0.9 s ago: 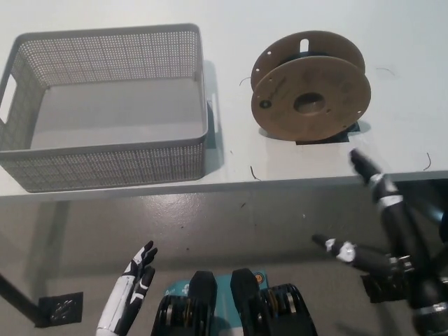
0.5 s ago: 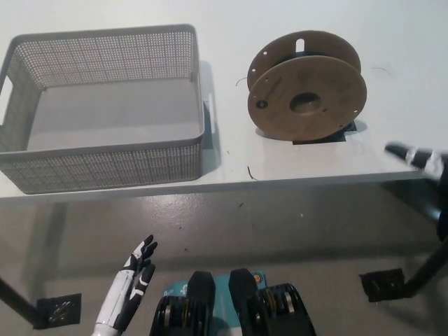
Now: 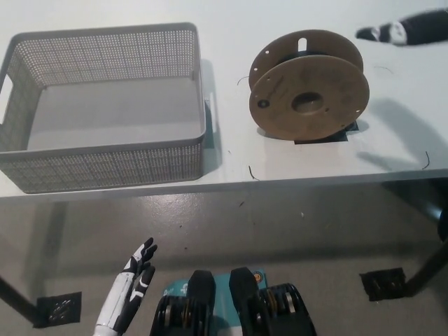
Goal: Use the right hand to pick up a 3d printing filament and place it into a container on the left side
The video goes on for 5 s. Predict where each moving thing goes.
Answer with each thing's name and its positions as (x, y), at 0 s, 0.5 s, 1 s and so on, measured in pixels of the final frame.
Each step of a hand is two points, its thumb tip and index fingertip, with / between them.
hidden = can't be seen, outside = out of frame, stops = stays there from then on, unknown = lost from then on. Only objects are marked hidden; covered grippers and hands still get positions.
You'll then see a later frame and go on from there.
brown cardboard filament spool: (310, 86) (310, 86) (310, 86) (310, 86) (312, 87) (306, 83) (307, 76) (325, 79) (322, 93) (311, 68) (260, 25)
left robot hand: (153, 267)/(152, 238) (154, 267)/(153, 238) (156, 268)/(156, 235) (157, 269)/(157, 235) (158, 268)/(158, 235) (156, 268)/(156, 235) (157, 266)/(157, 233) (158, 267)/(158, 234) (158, 268)/(158, 235) (160, 270)/(160, 236) (161, 271)/(162, 237)
right robot hand: (356, 35)/(413, 0) (341, 39)/(333, 0) (333, 36)/(309, 0) (327, 66)/(302, 20) (322, 86)/(301, 37) (300, 82)/(297, 31) (295, 64)/(312, 11) (327, 59)/(343, 42) (343, 75)/(340, 93) (345, 64)/(308, 77) (299, 16)/(259, 29)

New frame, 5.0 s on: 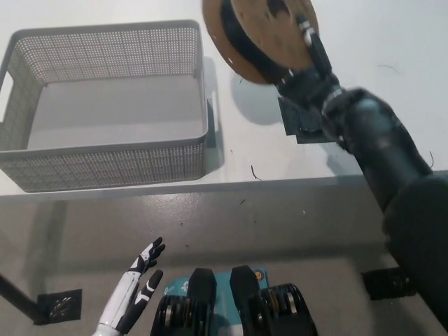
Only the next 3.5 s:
brown cardboard filament spool: (260, 25) (186, 0) (129, 61) (100, 118) stops
left robot hand: (161, 271)/(162, 237) (163, 272)/(163, 237) (168, 272)/(169, 237) (173, 274)/(174, 239) (172, 277)/(174, 242) (171, 280)/(173, 248) stops
right robot hand: (299, 16)/(259, 29) (227, 0)/(195, 0) (147, 30)/(159, 12) (87, 38)/(125, 0) outside (242, 36)/(277, 0) (277, 165)/(300, 86) (263, 264)/(288, 176)

